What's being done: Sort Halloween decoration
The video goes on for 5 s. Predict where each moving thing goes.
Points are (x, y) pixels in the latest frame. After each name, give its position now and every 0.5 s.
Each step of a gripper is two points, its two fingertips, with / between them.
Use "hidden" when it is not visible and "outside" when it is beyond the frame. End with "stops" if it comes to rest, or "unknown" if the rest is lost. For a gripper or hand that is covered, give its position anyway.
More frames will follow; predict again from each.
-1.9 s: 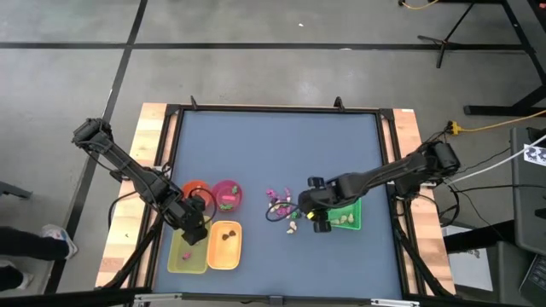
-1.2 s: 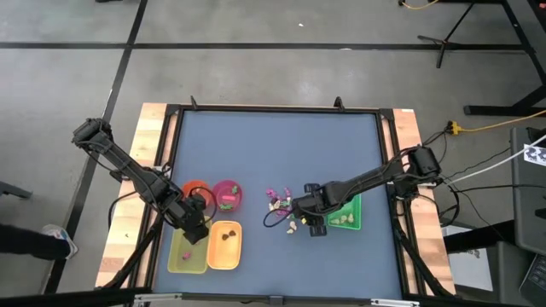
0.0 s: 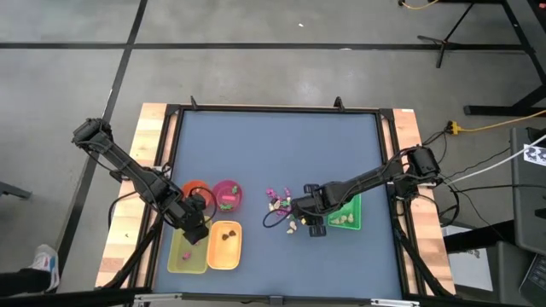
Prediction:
brown toy figure: (295, 215) (295, 215) hidden (241, 235) (234, 237) (228, 238) (232, 229) stops
robot's right gripper: (308, 218)/(307, 210) (308, 217)/(307, 212) (290, 219)/(290, 214) (249, 231)/(247, 227) (233, 237)/(232, 232) (229, 242)/(227, 235) (233, 245)/(228, 231) (251, 236)/(246, 222) (279, 207)/(274, 195) stops

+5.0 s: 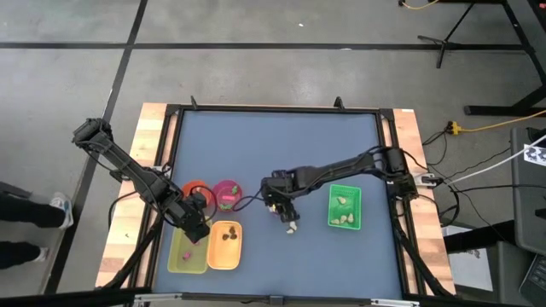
robot's left gripper: (193, 228)/(200, 236) (193, 228)/(200, 236) (193, 228)/(200, 236) (193, 228)/(200, 236) (194, 228)/(200, 236) (196, 226)/(203, 234) (212, 225)/(218, 231) (257, 207)/(261, 216) (271, 186)/(273, 196) (275, 177)/(275, 188) (283, 174)/(282, 185)
robot's right gripper: (278, 207)/(276, 195) (277, 209)/(275, 198) (278, 206)/(277, 201) (278, 205)/(277, 201) (285, 206)/(284, 202) (305, 208)/(303, 204) (335, 211)/(334, 206) (350, 207)/(349, 202) (347, 208)/(346, 203) stops

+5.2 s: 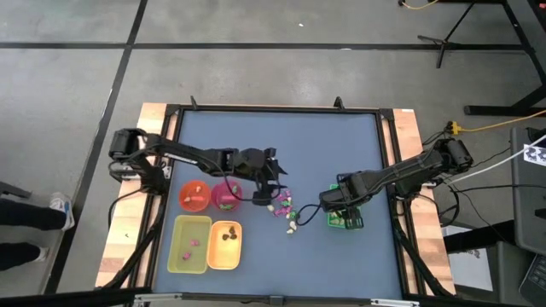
robot's left gripper: (289, 177)/(287, 188) (278, 181)/(275, 191) (273, 188)/(269, 197) (270, 191)/(266, 199) (269, 193)/(267, 197) (268, 194)/(267, 196) (268, 188)/(267, 190) (260, 193)/(259, 195) (218, 226)/(218, 228) (188, 246)/(189, 248) (182, 248)/(184, 250)
robot's right gripper: (346, 212)/(344, 199) (345, 212)/(343, 200) (344, 212)/(342, 200) (343, 213)/(341, 200) (342, 213)/(341, 201) (342, 213)/(341, 201) (342, 213)/(341, 201) (340, 214)/(338, 201) (340, 214)/(338, 201) (336, 214)/(333, 202) (315, 217)/(310, 204)

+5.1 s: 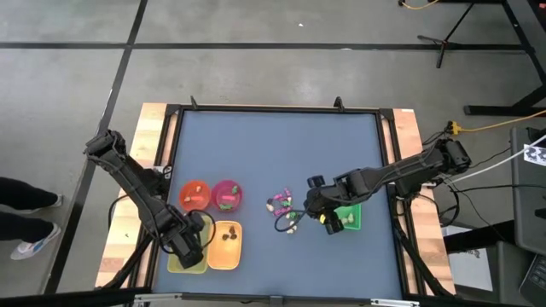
robot's right gripper: (314, 217)/(310, 205) (306, 221)/(302, 209) (302, 225)/(298, 213) (299, 223)/(296, 211) (295, 227)/(291, 215) (297, 226)/(293, 214) (295, 221)/(293, 216) (295, 221)/(294, 217) (289, 220)/(287, 216) (255, 231)/(253, 227) (236, 239)/(235, 235)

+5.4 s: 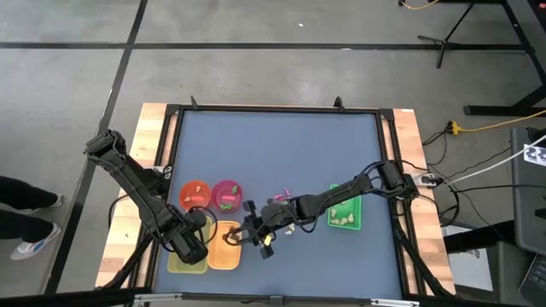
brown toy figure: (235, 241) (219, 254) stops
robot's left gripper: (186, 238)/(193, 247) (191, 236)/(197, 245) (235, 216)/(239, 226) (274, 196)/(274, 208) (276, 197)/(273, 207) (274, 202)/(270, 211) (276, 204)/(271, 213) (275, 207)/(270, 215) (273, 209)/(270, 213) (273, 209)/(271, 212) (288, 208)/(287, 211)
robot's right gripper: (236, 241)/(234, 234) (239, 241)/(234, 228) (269, 222)/(264, 208) (305, 210)/(302, 196) (321, 204)/(320, 191) (320, 204)/(320, 191) (320, 204)/(320, 191) (320, 204)/(320, 191) (320, 204)/(320, 191) (320, 205)/(319, 192) (306, 216)/(303, 203)

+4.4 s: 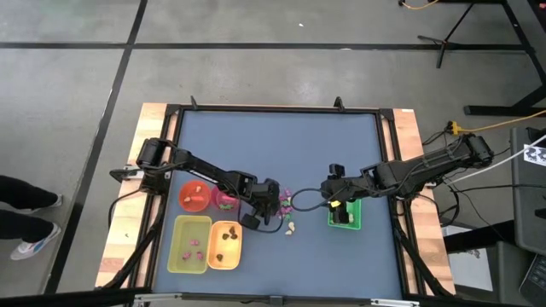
robot's left gripper: (273, 209)/(271, 212) (284, 206)/(283, 210) (296, 211)/(295, 215) (302, 216)/(302, 220) (306, 216)/(305, 219) (306, 217)/(305, 220) (306, 217)/(305, 221) (307, 217)/(305, 223) (307, 212)/(305, 222) stops
robot's right gripper: (320, 204)/(319, 191) (309, 215)/(307, 201) (304, 226)/(298, 213) (301, 222)/(296, 210) (299, 222)/(294, 211) (299, 220)/(295, 214) (298, 219)/(296, 215) (299, 221)/(296, 217) (301, 219)/(299, 215) (325, 212)/(323, 208) (338, 215)/(336, 210)

